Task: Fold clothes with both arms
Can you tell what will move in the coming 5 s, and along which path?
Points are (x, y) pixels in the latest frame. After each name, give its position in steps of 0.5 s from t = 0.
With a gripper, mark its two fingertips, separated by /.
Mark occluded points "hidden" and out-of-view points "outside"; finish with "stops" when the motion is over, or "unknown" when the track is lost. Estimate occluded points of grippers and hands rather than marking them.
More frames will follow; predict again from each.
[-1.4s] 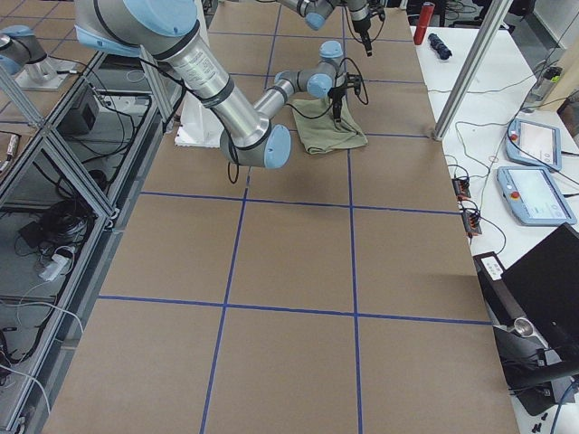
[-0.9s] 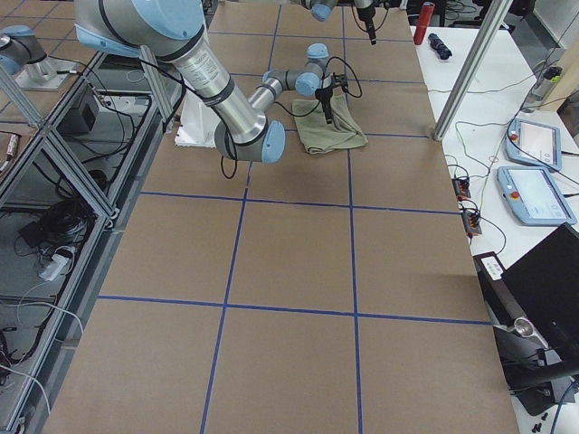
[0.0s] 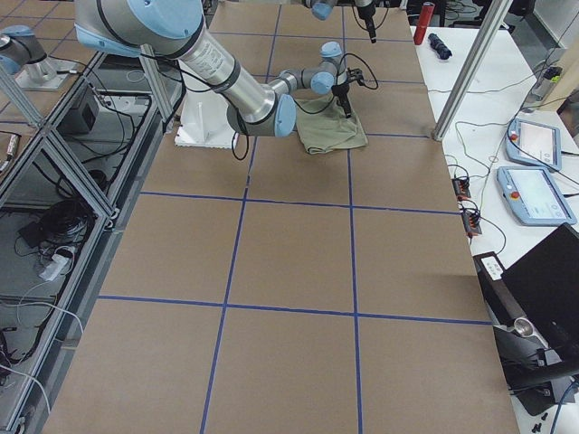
robot's left gripper: (370, 33)/(373, 44) (369, 32)/(372, 43) (368, 30)/(370, 40) (373, 1)/(369, 12) outside outside outside outside outside outside outside
robot's right gripper: (343, 106)/(348, 118) (353, 101)/(358, 113) (361, 100)/(367, 112) (368, 123)/(376, 135) (371, 165)/(384, 182) (362, 201)/(378, 222) (351, 228)/(363, 253) (331, 252)/(338, 280) (322, 259)/(325, 290) (319, 262)/(321, 293) (312, 270)/(312, 302)

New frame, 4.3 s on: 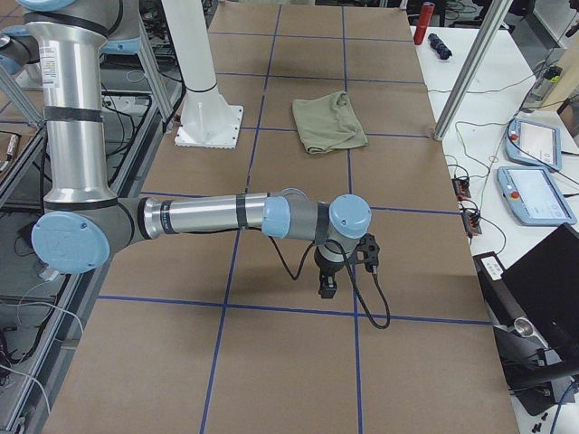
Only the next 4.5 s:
robot's right gripper: (320, 261)/(322, 292) (316, 264)/(317, 296) (312, 272)/(311, 305) (329, 267)/(325, 299) (330, 263)/(327, 295) (330, 263)/(326, 295) (329, 263)/(325, 295) (327, 265)/(323, 296) (321, 268)/(318, 299) (313, 273)/(312, 304)

